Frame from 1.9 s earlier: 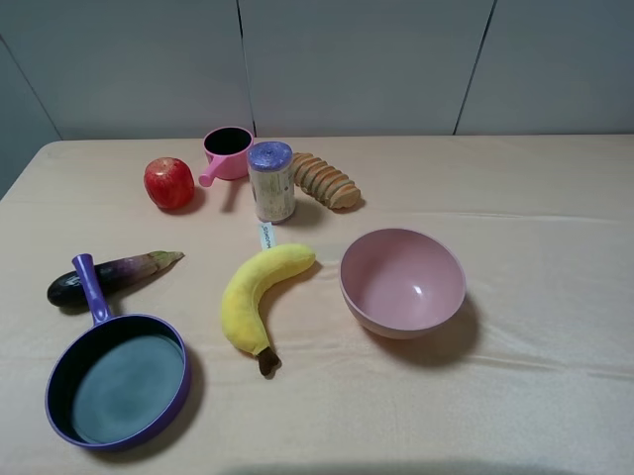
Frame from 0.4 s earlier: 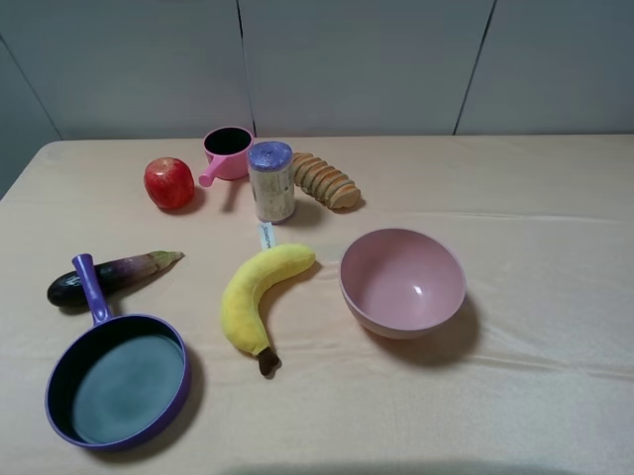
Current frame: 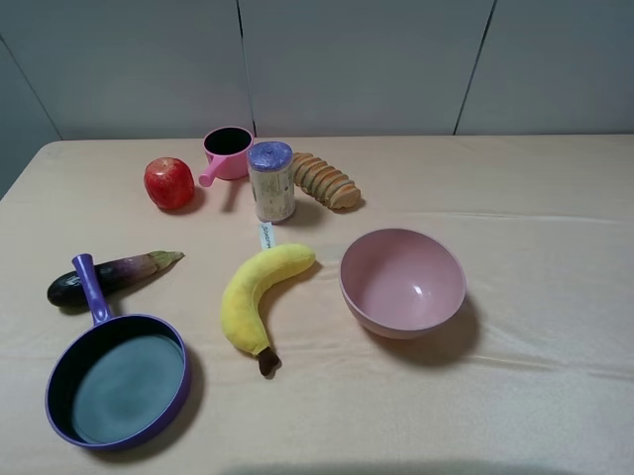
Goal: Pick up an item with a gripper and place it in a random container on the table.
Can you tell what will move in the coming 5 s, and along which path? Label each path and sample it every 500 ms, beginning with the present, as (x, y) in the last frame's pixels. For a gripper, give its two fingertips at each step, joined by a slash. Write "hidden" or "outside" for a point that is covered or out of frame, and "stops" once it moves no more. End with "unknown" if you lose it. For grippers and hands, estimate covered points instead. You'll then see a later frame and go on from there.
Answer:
black robot gripper: outside outside outside outside (562, 208)/(575, 205) (456, 191)/(474, 186) (389, 161)/(407, 155) (329, 130)/(345, 121) (287, 119)/(303, 110) (252, 127)/(273, 119) (236, 141)/(259, 133)

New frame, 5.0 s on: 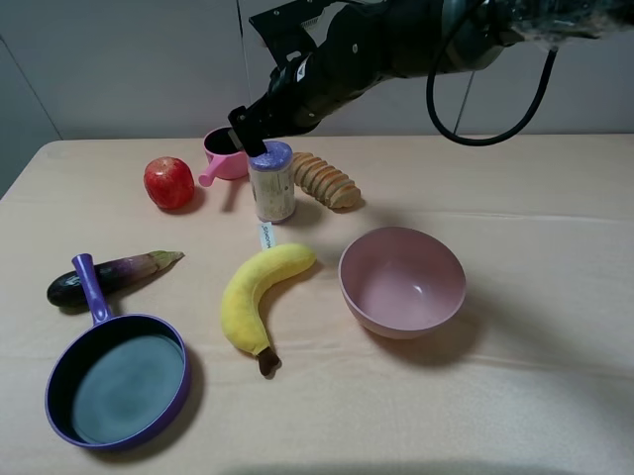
purple roll with white label: (271, 182) (271, 182) (271, 182) (271, 182) (271, 182) (271, 182) (271, 182) (274, 167) (290, 154) (328, 171) (371, 197)
black robot gripper: (235, 142)/(259, 134) (235, 157)/(259, 145) (237, 170)/(261, 157) (239, 178)/(263, 164) (240, 180)/(263, 166) (240, 180)/(261, 168) (240, 180)/(261, 168) (240, 161)/(263, 150) (256, 147)/(279, 137) (300, 169)/(320, 153) (349, 198)/(365, 178)

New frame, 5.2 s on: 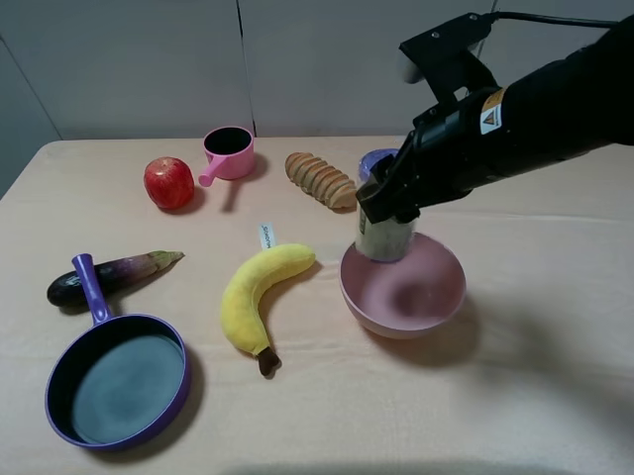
purple roll with white label: (385, 205) (393, 236) (400, 267) (398, 281) stops
black robot gripper: (365, 208)/(379, 186) (374, 242)/(386, 218) (383, 276)/(392, 249) (379, 289)/(389, 263) (377, 287)/(389, 261) (368, 285)/(388, 254) (365, 283)/(387, 251) (366, 278)/(388, 248) (394, 275)/(414, 251) (450, 287)/(469, 270) (534, 289)/(549, 280)

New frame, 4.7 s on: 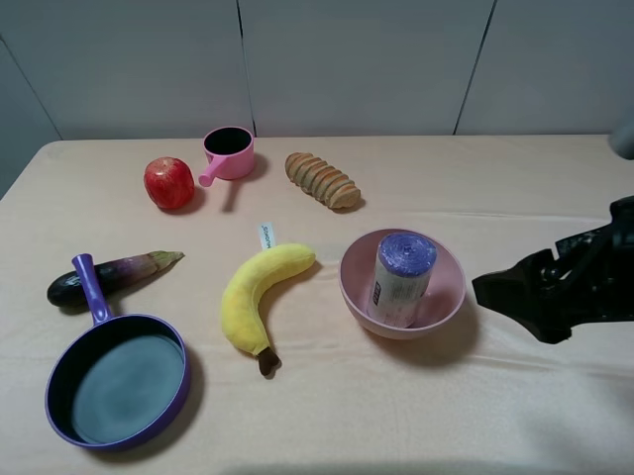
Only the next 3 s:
black robot gripper: (475, 292)/(493, 279) (567, 287)/(580, 280) outside outside outside outside outside

